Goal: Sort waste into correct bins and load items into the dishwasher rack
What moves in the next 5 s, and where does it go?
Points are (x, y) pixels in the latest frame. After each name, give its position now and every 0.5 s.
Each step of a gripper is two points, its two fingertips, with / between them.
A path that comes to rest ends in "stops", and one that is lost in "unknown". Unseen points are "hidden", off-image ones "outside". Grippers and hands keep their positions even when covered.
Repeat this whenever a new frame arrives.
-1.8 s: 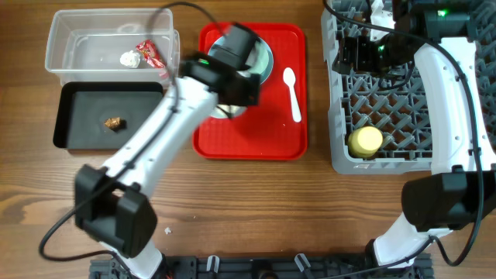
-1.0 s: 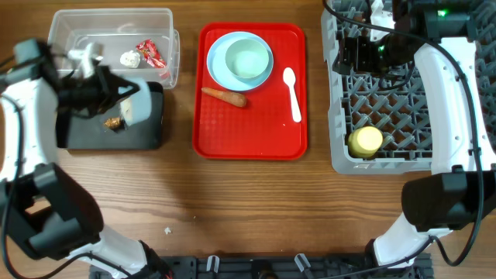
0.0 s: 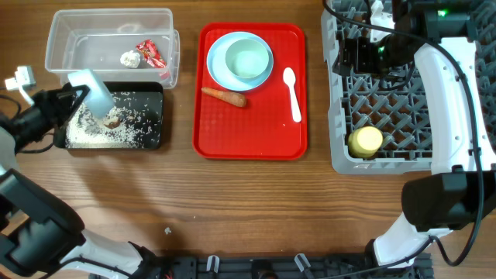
light blue bowl: (91, 92) (94, 98) (144, 87) (204, 84) (248, 120) (250, 121) (252, 122) (257, 119) (269, 99) (281, 79) hidden
robot's left gripper: (87, 89)/(87, 89) (84, 94)/(84, 94) (90, 91)/(90, 91) (225, 88)/(225, 88) (266, 127)/(268, 128) (235, 108)/(253, 111) (183, 89)/(210, 83) (178, 89)/(210, 83) (178, 88)/(211, 81) (174, 87)/(209, 80) (172, 87)/(208, 80)
robot's right gripper: (334, 69)/(370, 73) (334, 69)/(370, 73) (334, 69)/(370, 73) (334, 68)/(370, 72) (334, 69)/(370, 72) (320, 54)/(356, 57) (262, 89)/(294, 88) (267, 107)/(282, 105) (274, 112)/(275, 112) (292, 86)/(292, 86) (401, 7)/(402, 7)

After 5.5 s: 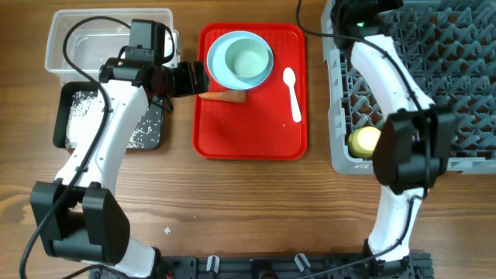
light blue bowl: hidden (375, 10) (365, 21) (354, 33) stops
robot's right gripper: outside outside (376, 15)/(387, 6) (347, 20)/outside (332, 12)/outside (253, 45)/(289, 45) (248, 60)/(275, 67) (259, 59)/(277, 66) (262, 64)/(275, 69) (262, 60)/(271, 63) (265, 66)/(266, 66)

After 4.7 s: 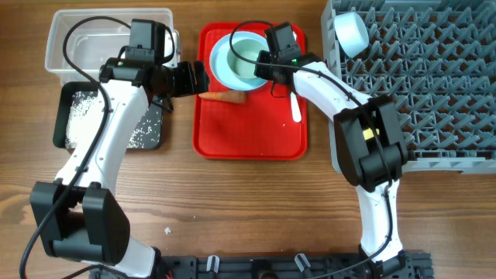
pale green bowl: (250, 59) (250, 60) (281, 22) hidden hidden hidden (389, 56) (385, 61) (381, 65) (387, 60) (393, 61)
robot's right gripper: (261, 65)/(270, 67) (265, 66)/(265, 66) (319, 23)/(319, 24) (441, 45)/(441, 45) (417, 43)/(417, 43) (402, 45)/(403, 44) (402, 51)/(402, 50) (398, 53)/(398, 53) (388, 51)/(388, 51) (394, 41)/(394, 41) (399, 44)/(399, 44)

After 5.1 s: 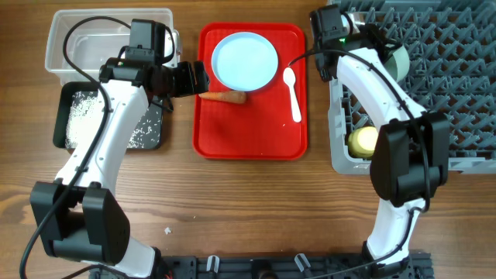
pale green bowl: (394, 62) (382, 67) hidden hidden hidden hidden (359, 82) stops
light blue plate: (244, 61) (244, 61) (244, 61) (244, 61) (244, 61) (244, 61) (244, 61) (243, 67) (242, 74) (303, 42) (399, 24)
carrot: (223, 97) (223, 97) (223, 97) (223, 97) (223, 97) (223, 97) (223, 97) (216, 105) (206, 116) stops
robot's right gripper: (399, 45)/(399, 45) (389, 51)/(389, 51) (361, 70)/(376, 37) (342, 58)/(368, 30) (252, 49)/(286, 34) (251, 62)/(272, 68) (263, 80)/(271, 85) (270, 86)/(271, 86) (273, 82)/(274, 82) outside outside

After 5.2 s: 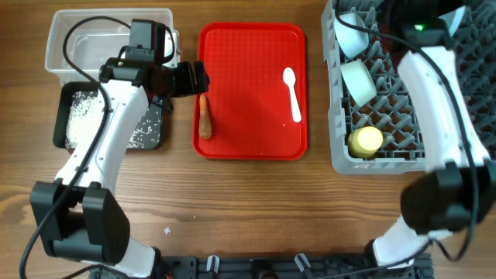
light blue plate: (438, 17) (411, 32) (403, 45) (402, 53) stops
white plastic spoon: (292, 94) (292, 94) (292, 94) (292, 94) (292, 94) (292, 94) (292, 94) (292, 94) (291, 92) (294, 84) (344, 74)
robot's right gripper: outside outside (420, 5)/(420, 5) (384, 15)/outside (295, 24)/(338, 9) (268, 76)/(292, 74) (278, 87)/(300, 86) (284, 90)/(294, 89) (287, 86)/(289, 86) (291, 85)/(292, 85) (340, 54)/(341, 54)

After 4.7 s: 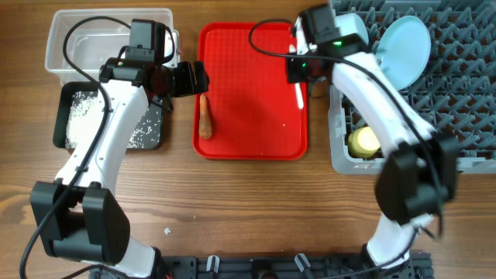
white plastic spoon: (297, 79) (375, 71) (396, 95) (404, 93) (391, 99) (383, 102) stops
robot's left gripper: (172, 87)/(208, 80) (172, 87)/(208, 80) (172, 87)/(208, 80) (172, 87)/(208, 80) (172, 87)/(208, 80) (172, 87)/(208, 80) (172, 87)/(208, 80) (191, 98)/(223, 92) (199, 119)/(229, 111) (198, 121)/(223, 115) (198, 121)/(224, 117)
robot's right gripper: (296, 68)/(297, 68) (376, 53)/(377, 53) (395, 82)/(396, 82) (404, 80)/(405, 80) (392, 78)/(417, 77) (379, 58)/(409, 61) (348, 55)/(376, 55) (346, 59)/(377, 59) (345, 61)/(377, 62) stops

